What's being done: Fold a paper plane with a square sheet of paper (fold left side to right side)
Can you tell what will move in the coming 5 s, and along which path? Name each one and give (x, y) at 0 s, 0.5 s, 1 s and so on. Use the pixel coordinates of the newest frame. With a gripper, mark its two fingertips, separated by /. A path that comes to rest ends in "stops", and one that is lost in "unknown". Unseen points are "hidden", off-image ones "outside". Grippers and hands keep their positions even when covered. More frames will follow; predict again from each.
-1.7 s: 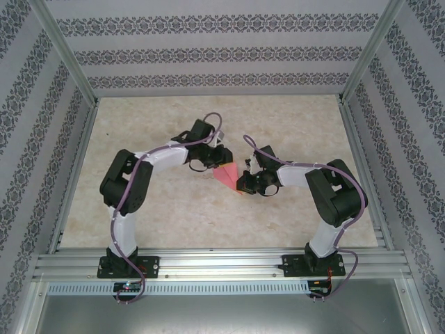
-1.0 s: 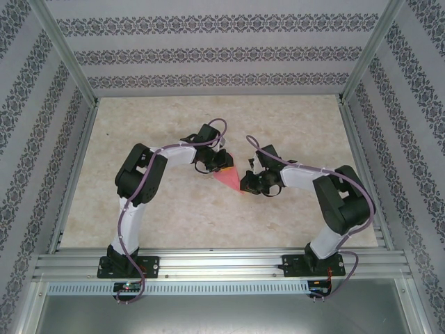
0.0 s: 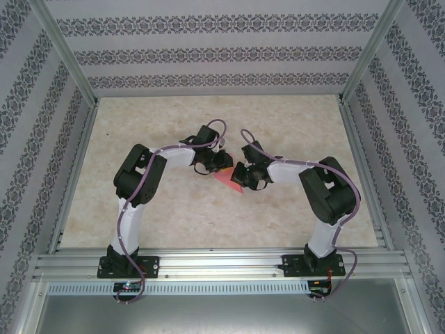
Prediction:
robot's left gripper: (228, 168)/(231, 166) (228, 168)/(231, 166) (228, 168)/(231, 166) (228, 168)/(231, 166) (228, 168)/(231, 166) (228, 168)/(231, 166) (228, 168)/(231, 166) (226, 166)/(231, 164) (214, 159)/(222, 154) (215, 170)/(221, 165) (221, 167)/(226, 163)
robot's right gripper: (233, 181)/(233, 181) (236, 183)/(237, 183) (229, 180)/(230, 180) (238, 186)/(238, 186) (244, 192)/(245, 193) (237, 189)/(238, 189) (243, 192)/(244, 192) (251, 193)/(254, 195) (242, 177)/(253, 180) stops

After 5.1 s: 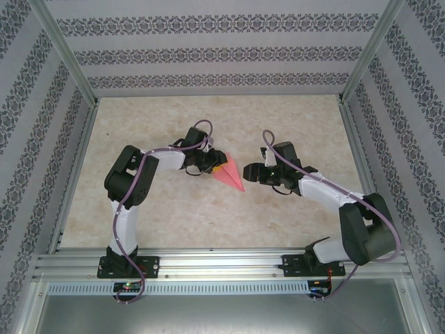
pink folded paper: (227, 172) (227, 171) (224, 152) (222, 138) (223, 139) (225, 148) (227, 153) (229, 157) (231, 164) (232, 172) (230, 174)
robot's left gripper: (221, 167)/(227, 163) (226, 163)/(228, 162) (223, 140)/(224, 140) (219, 133)/(219, 133) (222, 134)/(222, 134) (224, 142)/(225, 142) (226, 145)/(226, 145) (205, 152)/(215, 149) (160, 157)/(177, 153) (135, 163)/(155, 156) (137, 164)/(156, 157)
robot's right gripper: (243, 174)/(254, 176) (246, 171)/(257, 174) (249, 157)/(261, 160) (235, 162)/(238, 163) (228, 159)/(228, 158) (223, 159)/(224, 158) (223, 161)/(223, 161) (226, 167)/(226, 167) (234, 172)/(234, 172) (242, 168)/(243, 168) (229, 183)/(237, 173)

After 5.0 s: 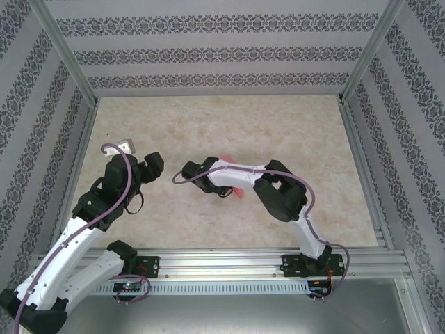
pink folded paper: (230, 174) (230, 177) (231, 176) (232, 174) (233, 172) (228, 162) (229, 168) (228, 169) (232, 173) (237, 177) (241, 180)
robot's left gripper: (137, 164)/(156, 157) (161, 167)/(179, 161) (202, 173)/(214, 166) (220, 172)/(226, 168) (226, 167)/(227, 167) (218, 158)/(218, 158) (216, 163)/(217, 163) (216, 164)/(216, 165) (199, 166)/(209, 168) (222, 189)/(233, 194) (231, 193)/(243, 201)
robot's right gripper: (229, 183)/(237, 173) (224, 177)/(246, 167) (249, 168)/(270, 168) (250, 171)/(269, 172) (256, 166)/(272, 170) (252, 157)/(259, 158) (236, 164)/(238, 161) (237, 165)/(237, 165) (243, 171)/(243, 171) (248, 175)/(248, 175) (248, 176)/(248, 176)

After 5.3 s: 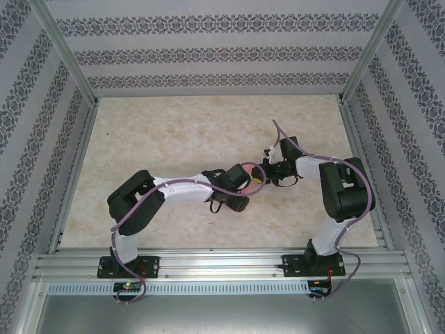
robot's left gripper: (231, 196)/(242, 204) (231, 196)/(239, 202) (229, 197)/(239, 204) (229, 198)/(240, 205) (230, 199)/(239, 204) (229, 199)/(236, 203) (231, 201)/(234, 202) (234, 201)/(234, 201) (235, 201)/(235, 201) (235, 197)/(235, 197) (236, 197)/(237, 197)
robot's right gripper: (248, 177)/(248, 177) (249, 178)/(249, 178) (250, 177)/(250, 177) (250, 177)/(251, 178) (250, 177)/(251, 178) (250, 178)/(251, 178) (250, 178)/(251, 179) (256, 163)/(262, 168) (258, 172)/(263, 177) (246, 178)/(251, 182) (241, 182)/(246, 186)

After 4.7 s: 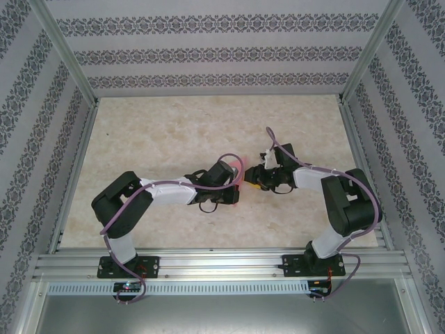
robot's left gripper: (236, 197)/(237, 197) (237, 196)/(237, 196) (236, 195)/(237, 195) (235, 196)/(236, 196) (235, 196)/(235, 196) (234, 196)/(235, 196) (234, 197)/(235, 196) (234, 193)/(237, 192) (220, 174)/(226, 171) (227, 170)/(233, 168) (230, 173)/(233, 172)
robot's right gripper: (242, 180)/(248, 183) (239, 182)/(245, 186) (238, 180)/(245, 184) (242, 178)/(248, 183) (238, 180)/(244, 184) (235, 181)/(241, 184) stops

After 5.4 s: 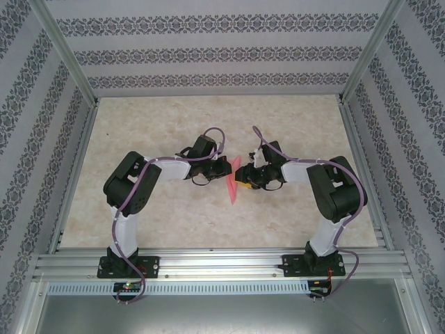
robot's right gripper: (233, 180)/(239, 184) (233, 180)/(239, 184) (234, 179)/(240, 183) (238, 158)/(243, 163) (234, 155)/(241, 161) (232, 157)/(240, 163) stops

